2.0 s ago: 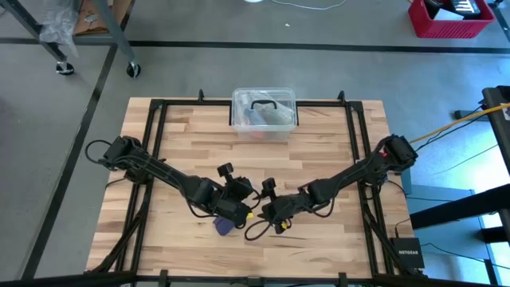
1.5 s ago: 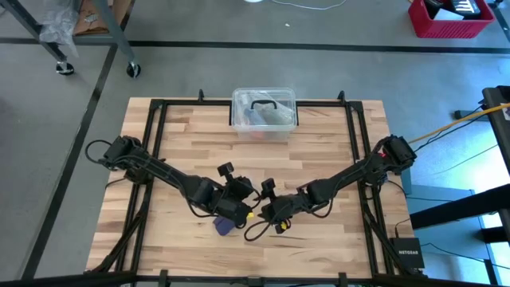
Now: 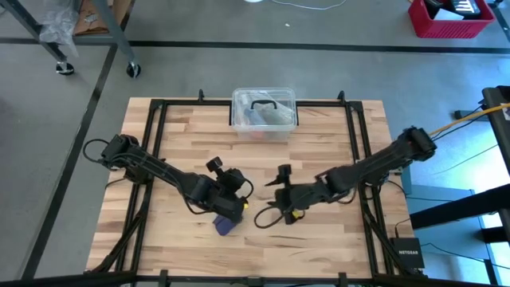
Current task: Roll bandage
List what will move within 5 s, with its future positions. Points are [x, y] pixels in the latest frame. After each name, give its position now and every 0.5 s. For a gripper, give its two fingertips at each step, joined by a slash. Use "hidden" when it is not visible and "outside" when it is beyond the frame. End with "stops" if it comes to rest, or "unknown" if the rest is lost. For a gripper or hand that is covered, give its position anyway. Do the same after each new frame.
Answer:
purple bandage: [228, 222] [228, 222] [228, 222] [236, 218] [245, 208] [255, 182] [254, 181] [253, 176] [251, 179] [249, 190] [251, 200]
clear plastic bag: [244, 190] [236, 186] [236, 186] [236, 186] [236, 184] [238, 178] [237, 172] [236, 166] [238, 168] [242, 178] [247, 193]
robot's left gripper: [240, 171]/[241, 172] [229, 173]/[229, 173] [229, 174]/[229, 174] [229, 174]/[229, 174] [230, 174]/[230, 174] [241, 179]/[241, 179] [241, 177]/[241, 177] [245, 177]/[245, 177] [257, 180]/[257, 180] [258, 185]/[258, 185] [255, 192]/[255, 192]
robot's right gripper: [267, 203]/[265, 187] [250, 227]/[246, 212] [240, 228]/[234, 214] [240, 217]/[238, 214] [258, 208]/[257, 207] [267, 184]/[267, 182] [267, 184]/[267, 182] [266, 175]/[266, 173] [258, 181]/[258, 179] [255, 197]/[256, 186] [264, 205]/[262, 188]

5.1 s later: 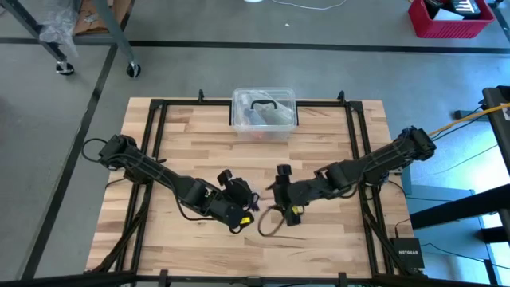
purple bandage: [251, 203] [252, 205] [253, 207] [253, 209] [253, 210] [253, 210] [254, 209] [255, 209] [257, 212] [258, 214] [259, 216]
clear plastic bag: [248, 196] [250, 199] [252, 203] [253, 205] [254, 206] [255, 206] [256, 206] [257, 207] [258, 209] [260, 211] [262, 213]
robot's right gripper: [268, 207]/[266, 190] [276, 215]/[273, 199] [270, 209]/[268, 194] [271, 212]/[269, 200] [271, 211]/[269, 203] [268, 206]/[267, 198] [266, 202]/[266, 202] [270, 199]/[269, 196] [267, 203]/[266, 193] [266, 210]/[264, 200] [266, 204]/[266, 204]

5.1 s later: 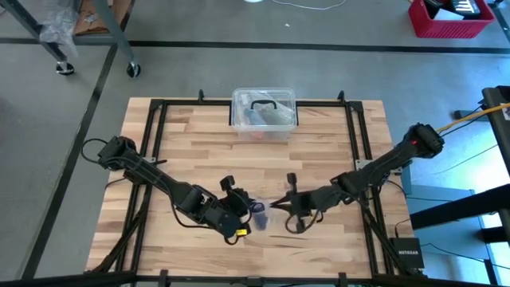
robot's left gripper: [256, 199]/[256, 199] [258, 202]/[258, 202] [253, 199]/[254, 205] [232, 208]/[234, 215] [235, 202]/[237, 209] [239, 202]/[240, 207] [239, 205]/[239, 206] [238, 207]/[238, 207] [242, 208]/[242, 208] stops
robot's right gripper: [269, 205]/[269, 205] [273, 203]/[273, 203] [274, 205]/[274, 205] [273, 206]/[273, 206] [272, 206]/[272, 206] [272, 206]/[272, 206] [272, 206]/[272, 206] [277, 205]/[276, 200] [250, 215]/[249, 203] [242, 214]/[241, 206] [243, 210]/[243, 209]

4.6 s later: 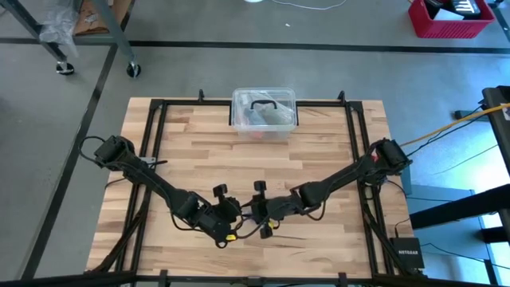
clear plastic bag: [257, 212] [258, 213] [262, 214] [263, 214] [263, 214] [263, 214] [261, 209] [265, 210] stops
robot's left gripper: [243, 209]/[243, 209] [244, 209]/[244, 209] [242, 211]/[242, 211] [249, 203]/[251, 209] [252, 206]/[253, 210] [254, 208]/[254, 208] [250, 197]/[250, 197] [243, 192]/[243, 192] [245, 200]/[246, 202] [251, 200]/[253, 208] [257, 202]/[258, 208]
robot's right gripper: [242, 214]/[241, 206] [245, 210]/[245, 208] [255, 211]/[254, 209] [255, 210]/[255, 208] [255, 211]/[255, 209] [255, 210]/[255, 208] [254, 205]/[254, 203] [261, 205]/[261, 203] stops

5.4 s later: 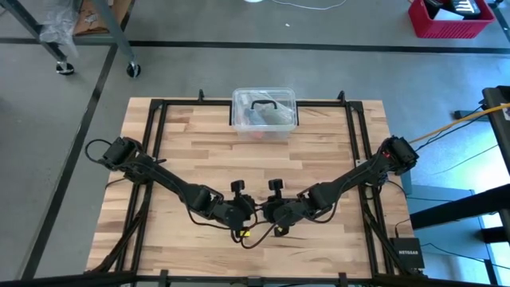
clear plastic bag: [266, 211] [264, 210] [267, 209] [267, 212] [265, 217] [263, 220] [262, 221] [262, 218] [263, 216] stops
robot's left gripper: [258, 203]/[259, 206] [257, 199]/[257, 200] [247, 193]/[247, 193] [254, 197]/[256, 202] [252, 199]/[254, 208] [251, 203]/[253, 211] [254, 207]/[254, 208] stops
robot's right gripper: [260, 207]/[260, 205] [260, 206]/[260, 204] [271, 202]/[271, 200] [260, 203]/[260, 202] [254, 209]/[254, 208] [253, 210]/[253, 208] [253, 212]/[253, 210] [265, 210]/[264, 199] [260, 209]/[259, 198] stops

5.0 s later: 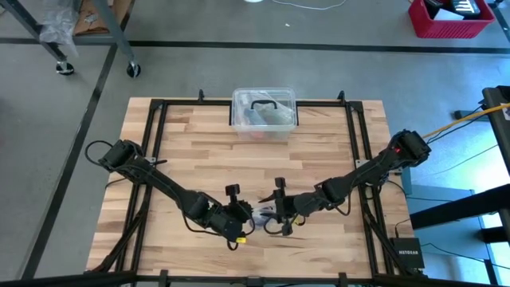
robot's left gripper: [253, 208]/[253, 208] [254, 208]/[254, 208] [254, 209]/[254, 209] [254, 209]/[254, 209] [254, 209]/[254, 209] [254, 210]/[254, 210] [250, 209]/[250, 209] [260, 199]/[262, 204] [262, 202]/[262, 205] [262, 196]/[262, 196] [252, 186]/[252, 186]
robot's right gripper: [260, 213]/[259, 202] [261, 214]/[260, 203] [260, 215]/[258, 204] [256, 217]/[255, 206] [255, 215]/[253, 205] [254, 208]/[254, 207] [264, 204]/[264, 203] [264, 205]/[264, 203] [264, 205]/[264, 203] [264, 202]/[264, 200] [272, 201]/[272, 200]

